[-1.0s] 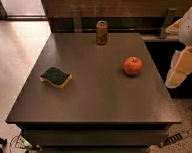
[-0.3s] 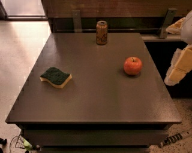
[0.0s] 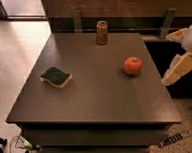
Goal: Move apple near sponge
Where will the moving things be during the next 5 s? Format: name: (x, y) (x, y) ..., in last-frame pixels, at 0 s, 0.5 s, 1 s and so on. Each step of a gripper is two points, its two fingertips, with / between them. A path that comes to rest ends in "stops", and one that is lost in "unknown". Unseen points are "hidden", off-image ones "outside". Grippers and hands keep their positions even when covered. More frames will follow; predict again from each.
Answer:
red apple: (133, 66) (133, 66) (133, 66) (133, 66) (133, 66) (132, 66) (131, 66) (127, 64) (119, 57) (99, 51) (74, 51)
robot gripper: (164, 82)/(167, 37) (154, 79)/(162, 42) (143, 76)/(157, 44) (139, 77)/(152, 47) (128, 82)/(140, 56) (123, 77)/(129, 61) (123, 75)/(126, 62) (120, 72)/(123, 60) (111, 66)/(114, 53) (92, 61)/(94, 48) (67, 60)/(69, 48)

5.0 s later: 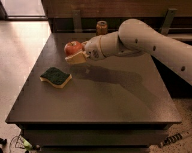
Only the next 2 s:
red apple: (74, 51) (65, 55) (64, 59) (63, 60) (62, 60)
green and yellow sponge: (56, 78) (56, 78) (56, 70) (50, 83) (50, 84)
robot gripper: (67, 60)/(69, 48) (59, 65)/(61, 53) (57, 69)/(60, 57) stops

